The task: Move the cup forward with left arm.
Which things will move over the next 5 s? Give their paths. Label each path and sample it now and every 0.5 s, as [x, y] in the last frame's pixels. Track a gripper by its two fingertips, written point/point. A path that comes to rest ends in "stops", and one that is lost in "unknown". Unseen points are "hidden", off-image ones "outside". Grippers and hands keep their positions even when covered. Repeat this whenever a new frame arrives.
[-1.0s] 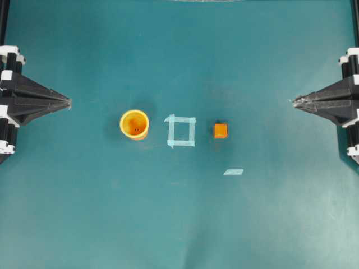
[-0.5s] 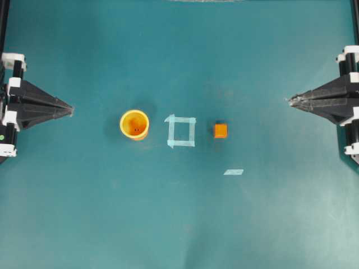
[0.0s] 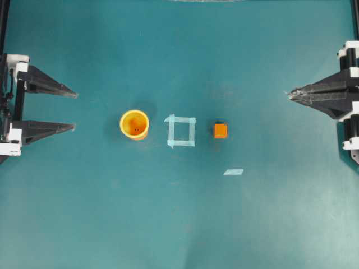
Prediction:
orange cup: [135, 125] [135, 125] [135, 125] [135, 125] [137, 125] [138, 128] [139, 141] [141, 153] [137, 190] [134, 243] [131, 258]
robot's left gripper: [79, 90]/[76, 129] [98, 101]/[96, 138] [112, 107]/[110, 143] [120, 109]/[119, 144] [137, 111]/[137, 145] [145, 108]/[145, 142] [146, 109]/[146, 139] [150, 136]/[146, 168] [150, 177]/[140, 208] [149, 231]/[131, 262] [148, 249]/outside
robot's right gripper: [298, 101]/[297, 86] [298, 100]/[297, 85] [299, 99]/[298, 84] [303, 96]/[302, 81] [305, 95]/[304, 79] [307, 93]/[307, 77] stops

